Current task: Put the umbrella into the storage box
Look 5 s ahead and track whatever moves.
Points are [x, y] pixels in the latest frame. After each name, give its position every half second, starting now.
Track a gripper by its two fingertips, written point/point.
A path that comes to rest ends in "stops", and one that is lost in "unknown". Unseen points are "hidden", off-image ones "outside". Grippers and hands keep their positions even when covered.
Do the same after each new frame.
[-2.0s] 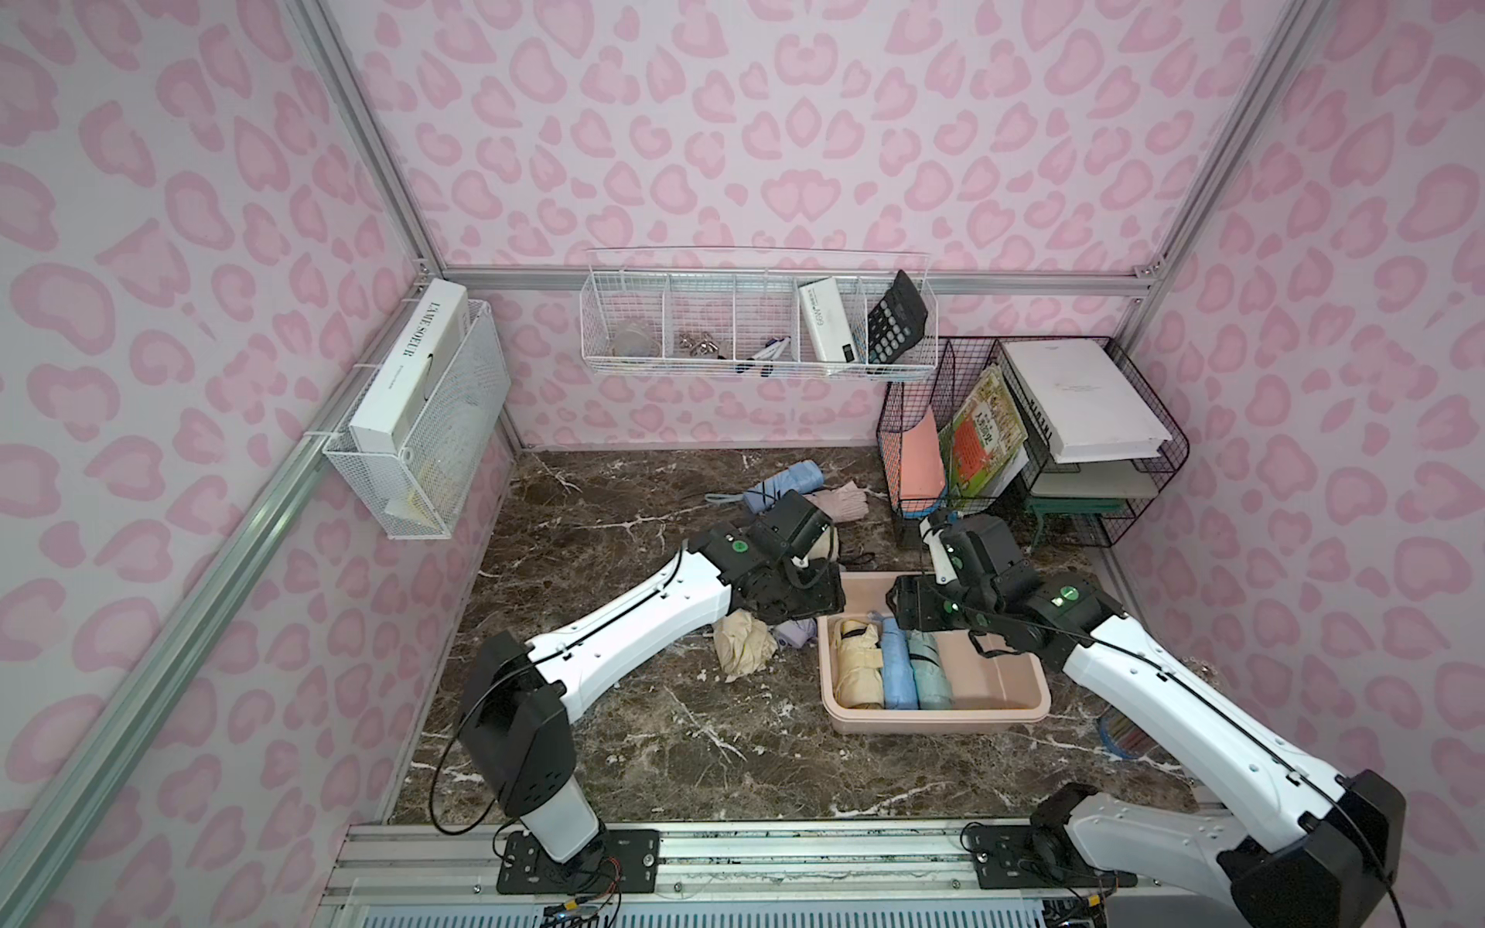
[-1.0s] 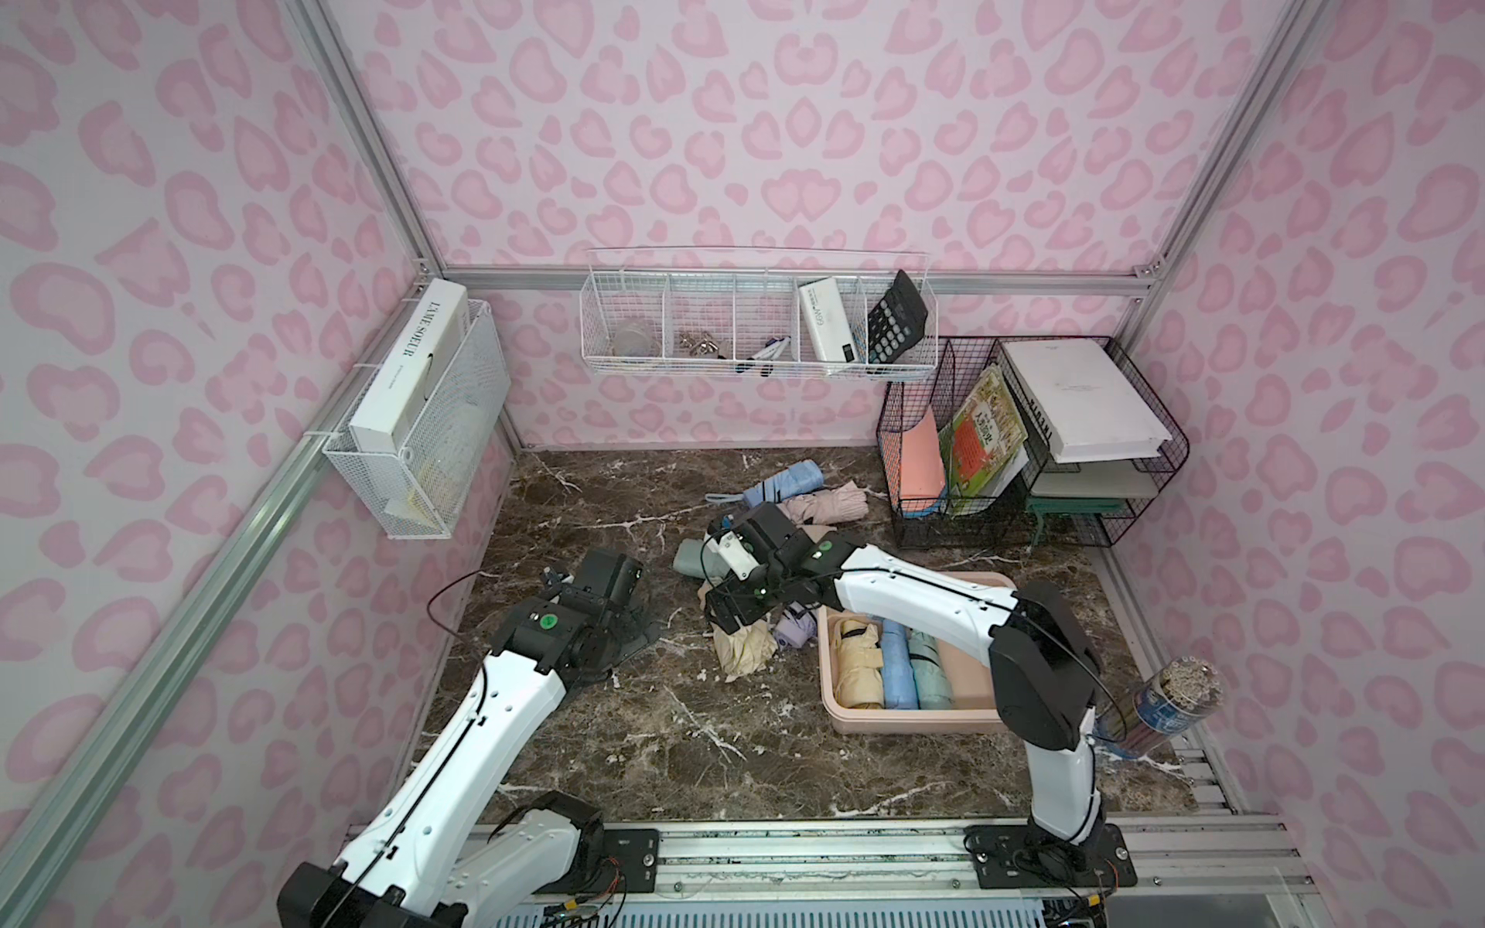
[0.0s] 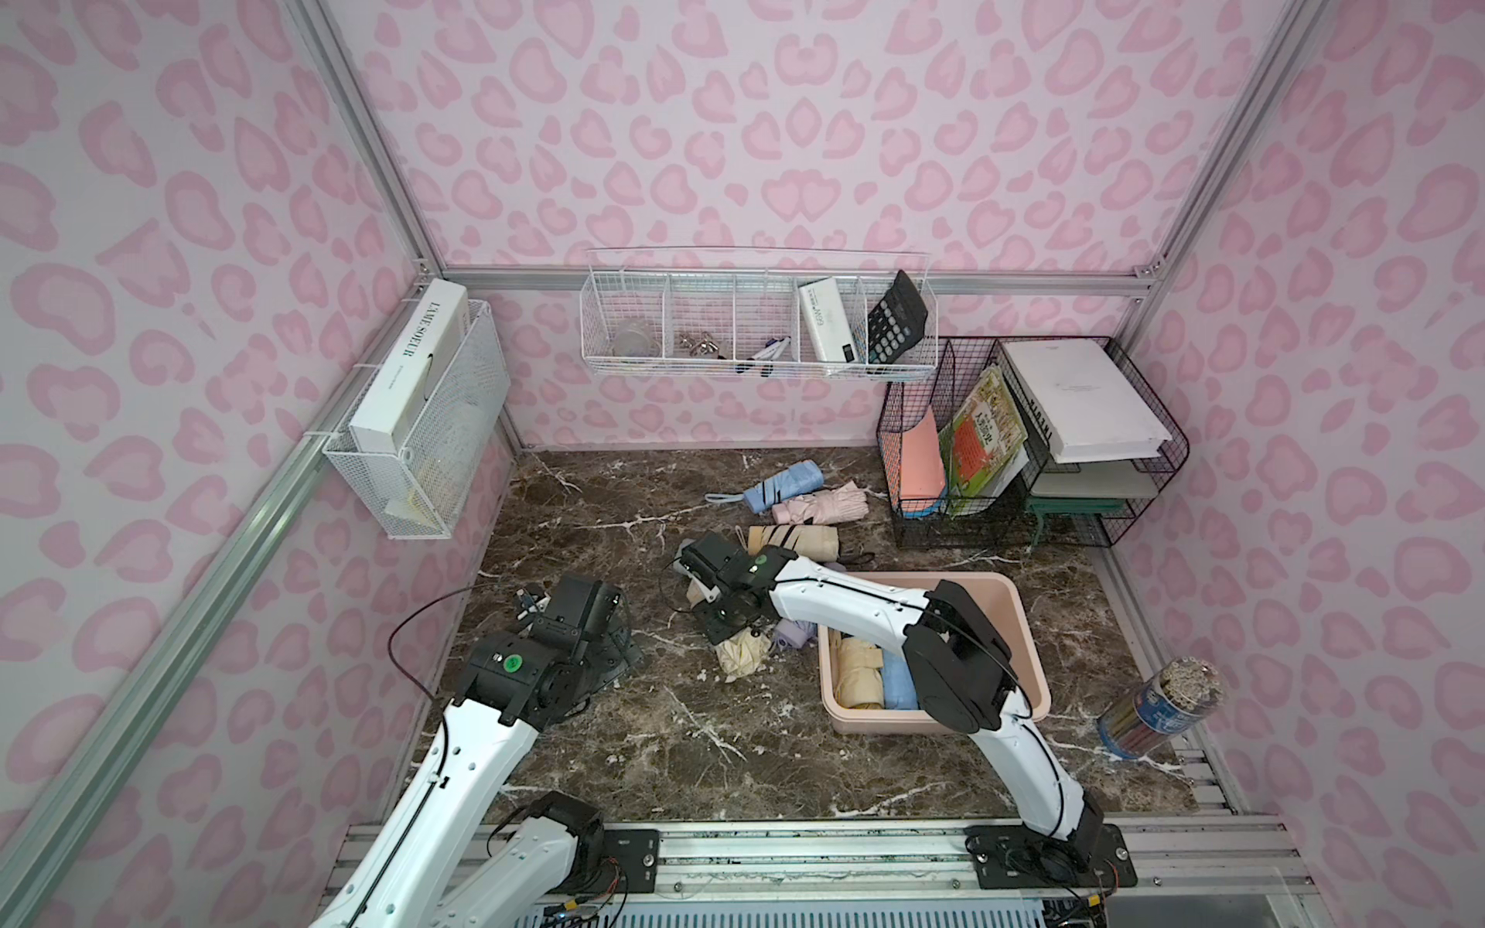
crumpled beige umbrella: [738, 633] [777, 610] [926, 644] [975, 662] stops
robot's left gripper: [561, 690]/[621, 646] [592, 654]/[647, 619] [632, 625]/[684, 594] [645, 624]/[695, 592] [659, 613]/[708, 581] [680, 592]/[721, 553] [689, 590]/[719, 549] [696, 583]/[721, 543] [692, 578]/[703, 559] stops
robot's right gripper: [708, 625]/[726, 613] [749, 596]/[769, 586] [919, 615]/[942, 612] [962, 643]/[985, 642] [942, 607]/[993, 607] [904, 563]/[952, 559] [896, 559]/[942, 552] [892, 557]/[937, 550] [887, 554]/[930, 548] [795, 549]/[835, 543] [738, 553]/[772, 560]

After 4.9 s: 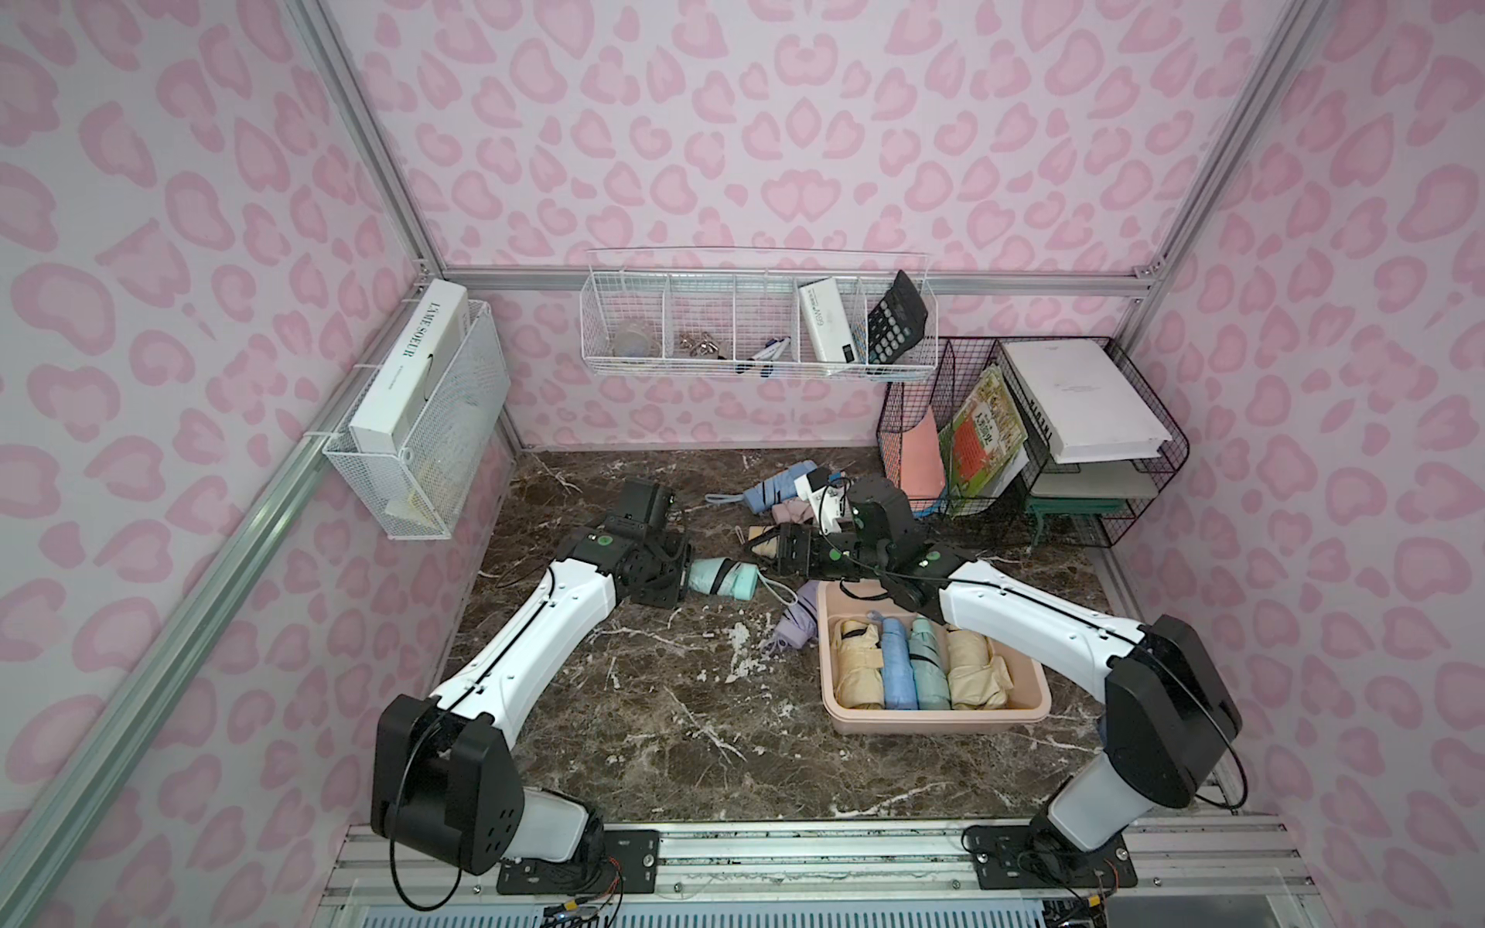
mint green umbrella: [710, 575] [723, 570] [736, 565] [761, 543] [810, 568] [821, 587] [819, 589] [810, 601] [881, 611] [873, 650] [858, 659]
robot's left gripper: [687, 583]/[691, 562] [706, 574]/[709, 552] [710, 584]/[714, 539] [674, 573]/[705, 523] [745, 562]/[787, 620] [790, 559]/[808, 621] [797, 585]/[801, 600] [779, 607]/[787, 626] [874, 610]/[893, 622] [866, 639]/[887, 644] [839, 650]/[872, 658]
robot's right gripper: [744, 548]/[779, 553] [730, 557]/[753, 566] [736, 557]/[742, 561] [774, 534]/[781, 537] [817, 559]/[825, 557] [819, 583]/[825, 581] [821, 578]/[830, 577] [907, 525]/[938, 540] [987, 532]/[1035, 552] [1011, 544]/[1062, 562] [1012, 560]/[1064, 576]

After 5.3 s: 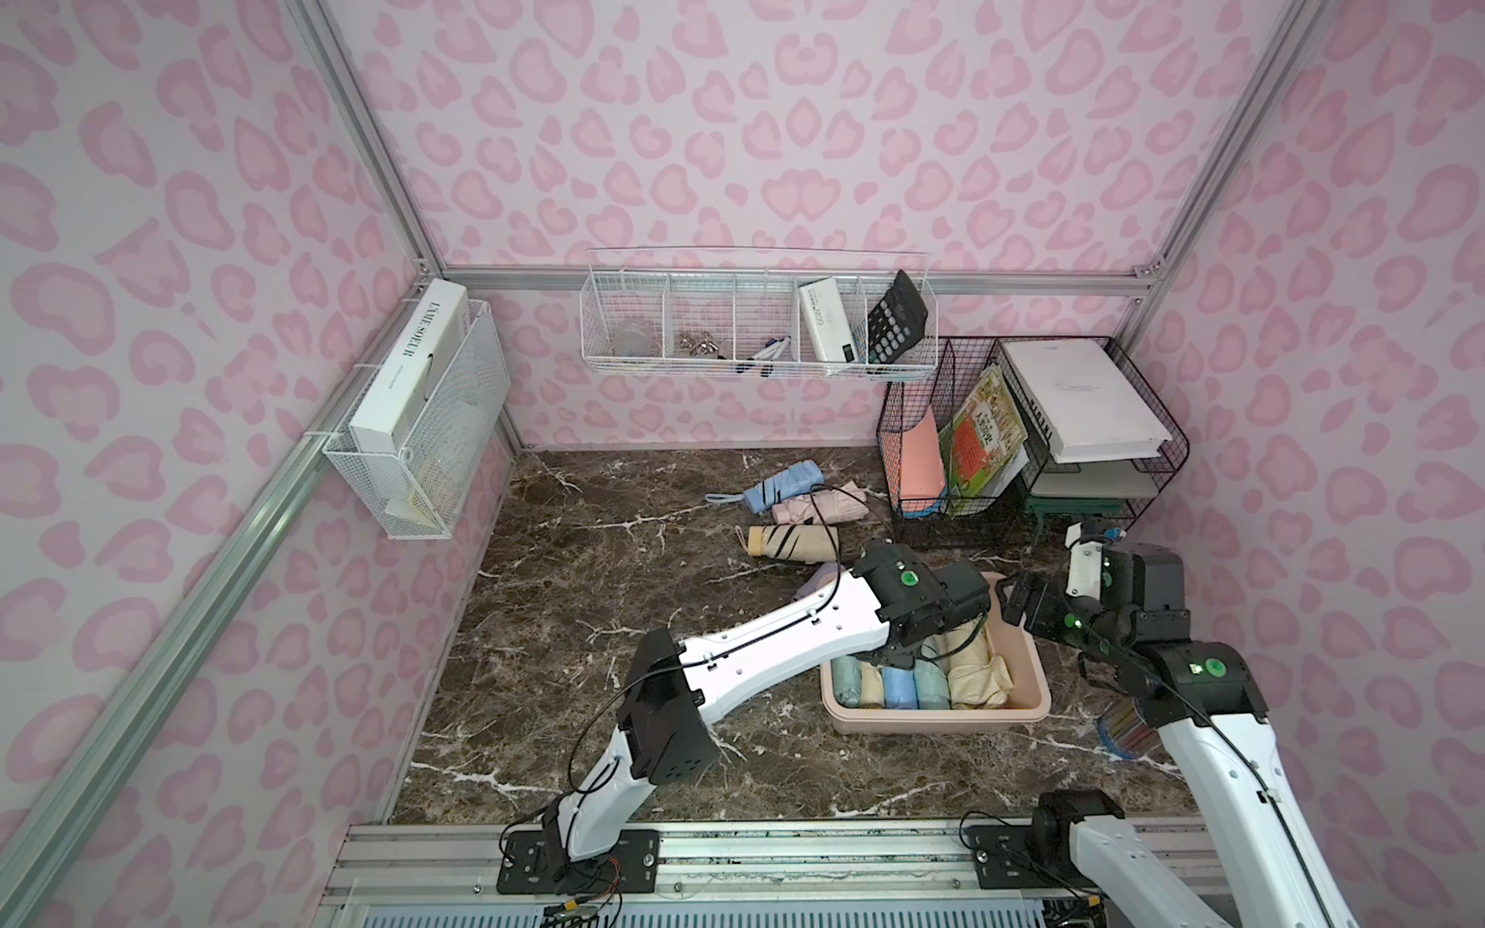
pink storage box: [933, 652] [933, 652] [842, 654] [763, 663] [715, 668] [715, 668] [715, 668] [715, 668] [715, 668] [703, 673] [703, 673]
crumpled beige umbrella: [977, 664] [977, 664] [893, 664] [819, 665] [775, 666] [775, 666] [775, 666] [775, 666] [775, 666] [761, 668] [761, 668]
mint green umbrella: [849, 661] [847, 661] [761, 664] [686, 678] [640, 687] [640, 687] [640, 687] [640, 687] [640, 687] [629, 698] [629, 698]
lavender umbrella: [805, 608] hidden hidden hidden hidden [805, 596] [805, 601] [824, 631] stops
rolled tan umbrella: [870, 664] [870, 664] [789, 666] [715, 682] [671, 691] [671, 691] [671, 691] [671, 691] [671, 691] [659, 701] [659, 701]
rolled blue umbrella: [896, 661] [896, 661] [819, 666] [745, 677] [701, 684] [701, 684] [701, 684] [701, 684] [701, 684] [689, 689] [689, 689]
teal striped umbrella: [928, 661] [928, 661] [849, 664] [775, 671] [731, 675] stops
robot's left gripper: [826, 633]/[880, 643] [785, 617]/[842, 619] [709, 636]/[761, 628] [588, 705]/[646, 680] [541, 730]/[604, 696] [562, 699]/[619, 659] [577, 693]/[628, 653] [578, 698]/[631, 660] [582, 702]/[636, 666] [582, 702]/[636, 667] [569, 706]/[625, 668]
robot's right gripper: [999, 584]/[1054, 602] [987, 616]/[1030, 631] [920, 641]/[931, 641] [828, 648]/[838, 646] [781, 593]/[814, 581] [810, 555]/[840, 547] [790, 578]/[815, 570] [818, 630]/[849, 619] [825, 645]/[849, 606] [810, 646]/[826, 608] [829, 637]/[838, 619]

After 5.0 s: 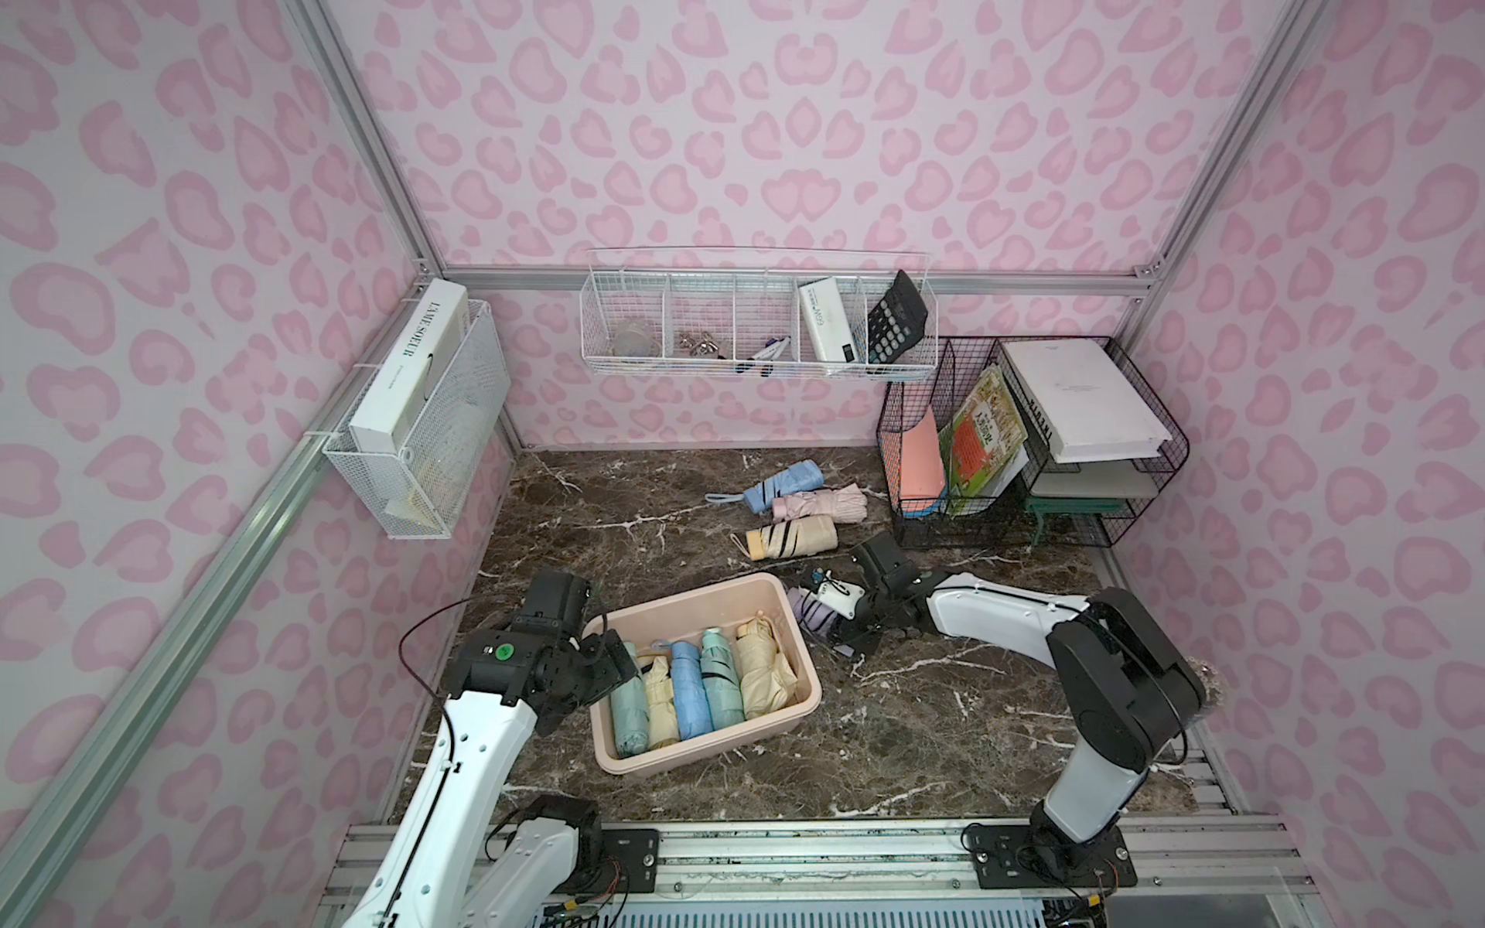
pink storage box: [703, 673] [703, 673] [710, 659] [733, 652] [728, 654] [722, 654] [708, 657] [694, 661] stops
crumpled beige umbrella: [761, 668] [761, 668] [761, 643] [780, 629] [775, 630] [767, 633] [753, 638] [740, 643] stops
mint green umbrella: [629, 698] [629, 698] [638, 696] [659, 691] [657, 693] [649, 694] [630, 696] [615, 701] stops
lavender umbrella: [824, 622] [849, 608] [863, 582] [752, 624] [709, 659] [687, 675] [672, 680] [657, 684] stops
rolled tan umbrella: [659, 701] [659, 701] [666, 691] [687, 687] hidden hidden hidden hidden hidden hidden hidden
teal striped umbrella: [719, 677] [719, 677] [722, 661] [738, 654] [733, 656] [726, 655] [712, 657] [698, 661] stops
robot's left gripper: [569, 706]/[625, 668] [570, 720]/[619, 686] [613, 708]/[623, 701] [638, 703]/[646, 698] [637, 706]/[644, 700] [633, 707]/[642, 700] [600, 705]/[608, 700] [585, 710]/[593, 706] stops
robot's right gripper: [829, 637]/[838, 619] [854, 628]/[868, 616] [857, 602]/[874, 594] [752, 643]/[767, 633] [694, 686]/[709, 676] [681, 687]/[714, 666] [778, 530]/[809, 512] [807, 551]/[820, 505] [789, 563]/[789, 514] [783, 561]/[782, 528] [790, 548]/[790, 540]

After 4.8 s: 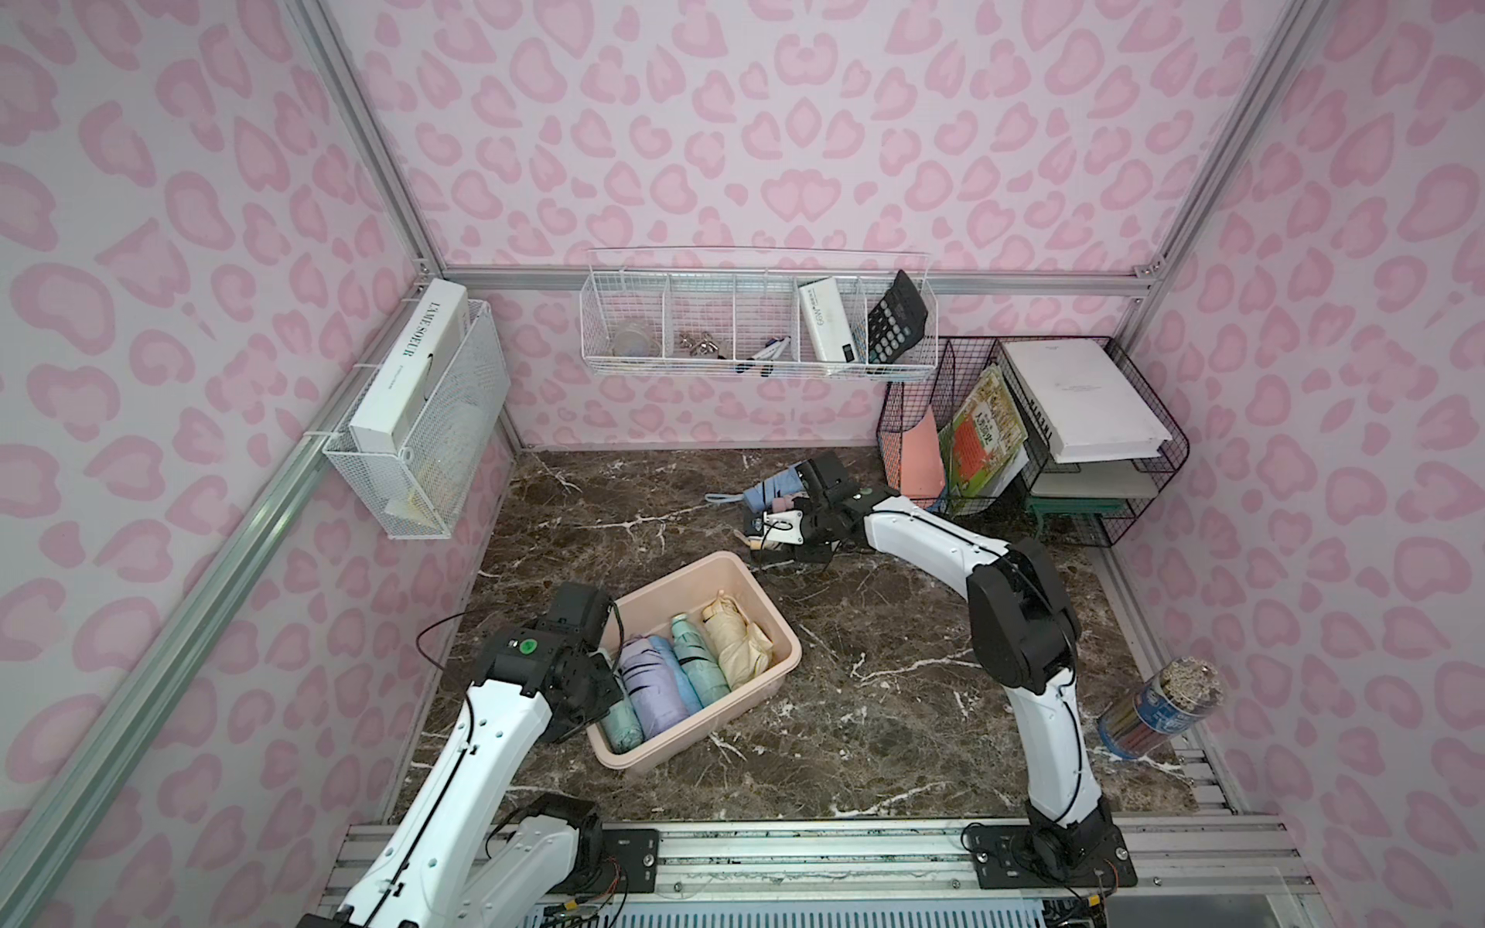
pink storage box: [689, 661] [687, 663] [678, 675] [675, 677] [678, 674] [682, 670] [702, 651] [711, 644] [715, 643] [710, 648] [698, 657]
crumpled beige umbrella: [736, 640] [734, 642] [724, 652] [722, 654] [725, 652] [729, 650] [751, 633] [760, 628] [763, 627] [760, 632] [748, 640]
mint green umbrella: [615, 703] [613, 707] [601, 722] [599, 726] [602, 722] [606, 717] [630, 689] [641, 678] [643, 675] [636, 681] [621, 693]
lavender umbrella: [652, 687] [652, 691] [643, 702] [640, 705] [643, 702] [645, 698] [668, 674] [676, 666] [677, 665] [672, 669] [658, 680]
cream umbrella with black stripes: [787, 536] [800, 604] [803, 619] [805, 618] [813, 609] [824, 599] [794, 599] [728, 626] [716, 648] [709, 654] [696, 663]
rolled blue umbrella: [673, 677] [673, 679] [662, 691] [659, 694] [662, 691] [666, 687] [689, 664] [698, 657] hidden hidden hidden
teal striped umbrella: [696, 659] [696, 661] [685, 672] [682, 675] [685, 672] [689, 668] [712, 649] [722, 643] hidden [724, 644] [711, 651]
robot's left gripper: [585, 715]/[593, 710] [585, 720]/[594, 715] [573, 736]/[581, 731] [571, 738]/[579, 733] [569, 742]/[578, 736] [579, 727]/[587, 722] [606, 699]/[614, 695] [618, 686]/[626, 681] [620, 685]/[627, 680] [609, 690]/[617, 686] [594, 701]/[602, 697]
robot's right gripper: [784, 548]/[783, 532] [796, 567]/[797, 546] [787, 616]/[791, 571] [780, 639]/[790, 596] [781, 634]/[789, 607] [806, 604]/[812, 592] [774, 575]/[785, 565] [695, 625]/[709, 617] [686, 646]/[719, 633] [735, 552]/[771, 535] [789, 509]/[820, 488]

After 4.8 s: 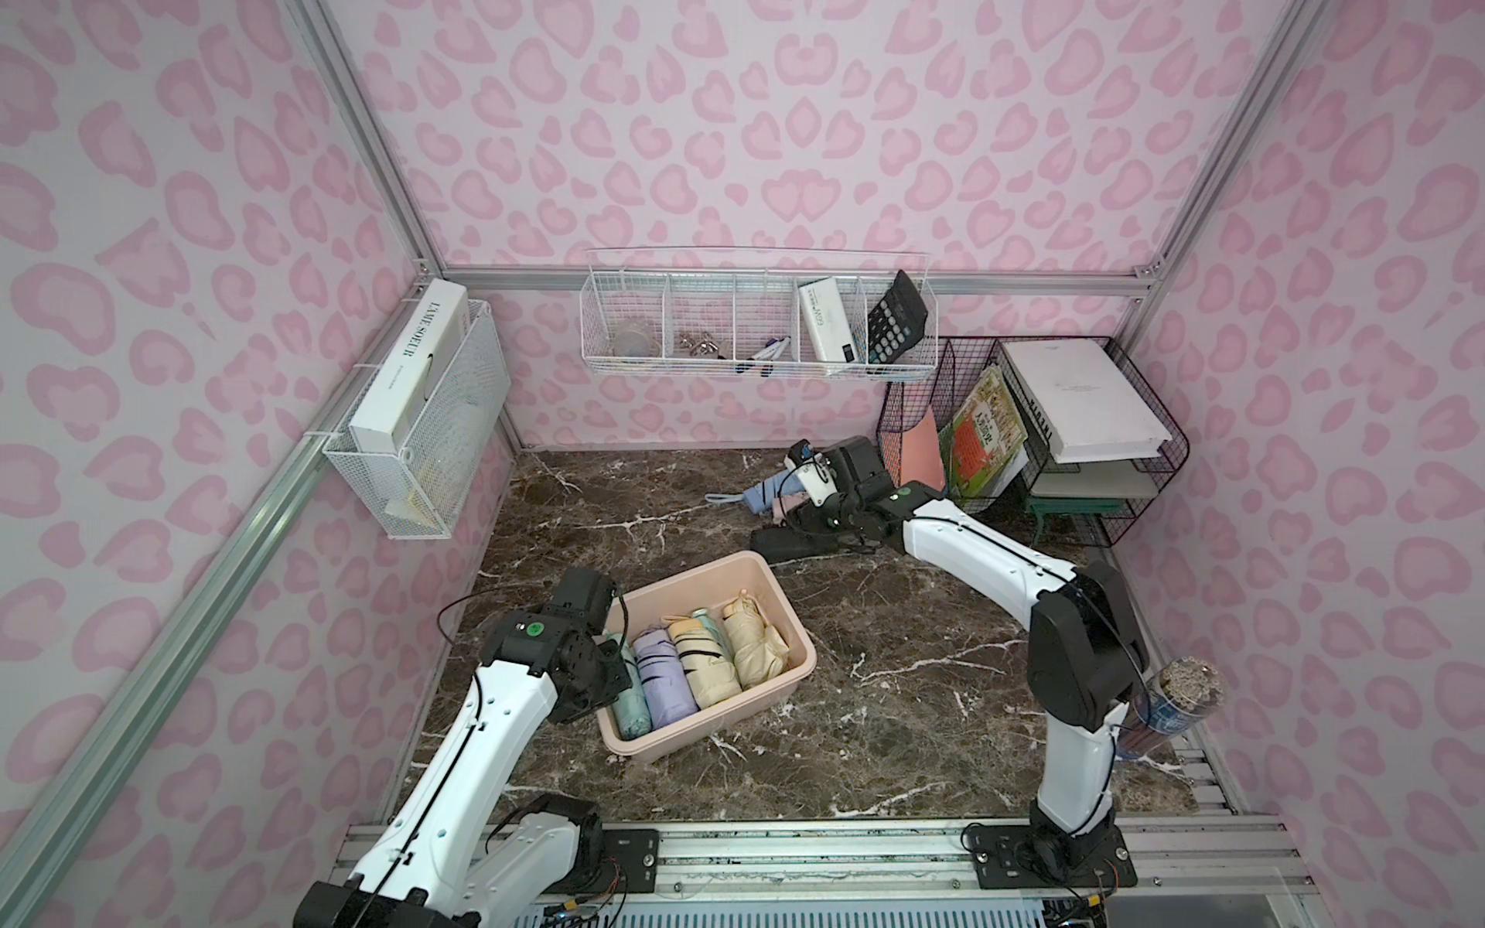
pink storage box: [703, 657] [691, 659] [686, 661] [684, 661] [684, 659] [679, 661] stops
crumpled beige umbrella: [754, 638] [740, 643] [735, 643] [733, 643] [732, 639] [725, 638] stops
mint green umbrella: [627, 689] [613, 698] [607, 704] [606, 705] [607, 702] [604, 706] [600, 711] stops
lavender umbrella: [664, 677] [650, 684] [644, 688] [643, 689] [644, 686] [641, 688] stops
cream umbrella with black stripes: [701, 661] [689, 666] [684, 668] [682, 668] [682, 665] [678, 665] stops
light blue umbrella with strap: [782, 485] [782, 485] [782, 485] [782, 487] [797, 509] [823, 559] [827, 573] [821, 575] hidden [824, 575] [824, 575]
pink umbrella: [821, 506] [821, 506] [820, 509] [819, 510] [834, 534] [869, 590] [875, 611] stops
black umbrella: [794, 543] [794, 543] [794, 543] [794, 543] [800, 567] [806, 615] [807, 630] [807, 631] [807, 629] [817, 620] [825, 593]
teal striped umbrella: [717, 650] [703, 654] [699, 656] [698, 657] [698, 653] [693, 654] stops
robot's left gripper: [599, 698]/[607, 694] [582, 709]/[591, 704] [577, 716]/[585, 711] [575, 717]/[584, 712] [577, 713]/[585, 708] [574, 717]/[582, 712] [570, 722]/[578, 717] [566, 727]/[574, 722] [549, 710]/[575, 692] [537, 679]/[579, 651] [604, 610]/[653, 581]
robot's right gripper: [786, 524]/[818, 502] [766, 511]/[793, 491] [764, 490]/[796, 473] [764, 474]/[796, 462] [785, 500]/[815, 488] [819, 563]/[851, 550] [804, 592]/[838, 564] [795, 642]/[824, 606] [785, 637]/[809, 608] [797, 626]/[810, 612] [815, 587]/[829, 573]

